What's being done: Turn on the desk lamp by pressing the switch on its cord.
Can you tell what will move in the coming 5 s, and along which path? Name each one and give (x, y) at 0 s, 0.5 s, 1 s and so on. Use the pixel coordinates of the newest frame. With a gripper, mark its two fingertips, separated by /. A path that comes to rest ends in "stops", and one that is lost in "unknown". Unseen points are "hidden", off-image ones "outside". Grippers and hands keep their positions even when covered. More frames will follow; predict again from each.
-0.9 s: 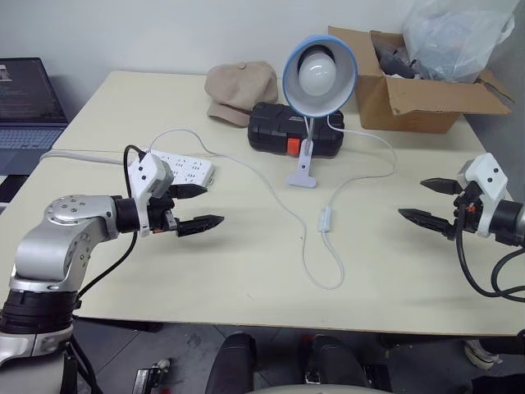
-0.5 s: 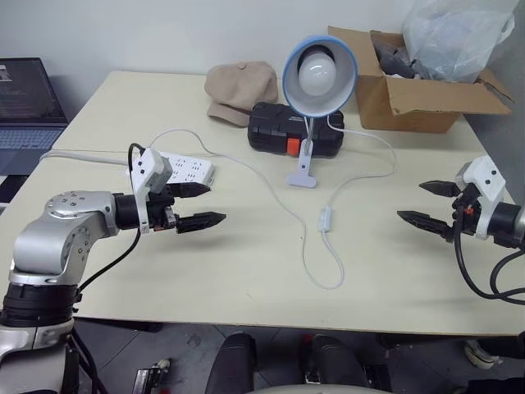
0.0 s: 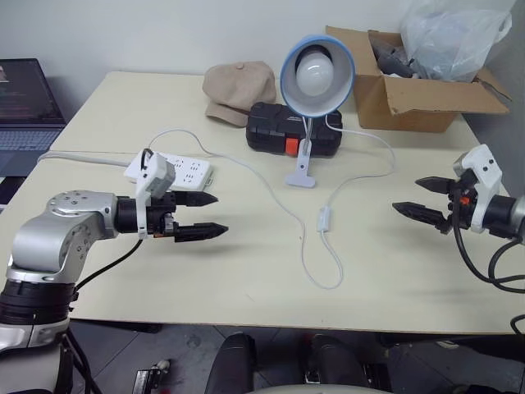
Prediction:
white inline cord switch: (323, 218) (323, 218) (323, 218) (322, 218) (317, 215) (312, 201) (306, 187) (302, 181) (300, 183) (297, 184) (296, 185)
left gripper: (218, 199)/(229, 228) (240, 210)/(244, 240) (250, 215)/(254, 246) (255, 218)/(260, 249) (257, 216)/(263, 248) (261, 207)/(268, 235) (285, 193)/(290, 204) (296, 186)/(301, 189) (299, 188)/(304, 190) stops
right gripper: (415, 181)/(392, 204) (365, 201)/(344, 208) (329, 204)/(317, 206) (312, 206)/(304, 205) (313, 206)/(309, 205) (308, 189)/(304, 187) (303, 171)/(300, 168) (299, 165)/(295, 161) (295, 165)/(292, 162) (292, 166)/(288, 163) (291, 166)/(287, 163)

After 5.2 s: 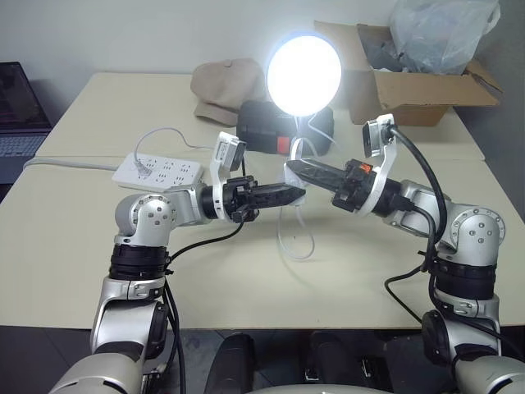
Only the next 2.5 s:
white inline cord switch: (295, 185) (299, 181) (307, 205) (315, 213) stops
left gripper: (301, 190)/(306, 192) (287, 212)/(290, 224) (276, 235)/(278, 264) (271, 236)/(275, 269) (265, 232)/(272, 267) (266, 235)/(272, 271)
right gripper: (290, 166)/(286, 163) (294, 163)/(291, 160) (304, 194)/(300, 190) (312, 203)/(309, 200) (316, 200)/(312, 195) (317, 196)/(313, 190)

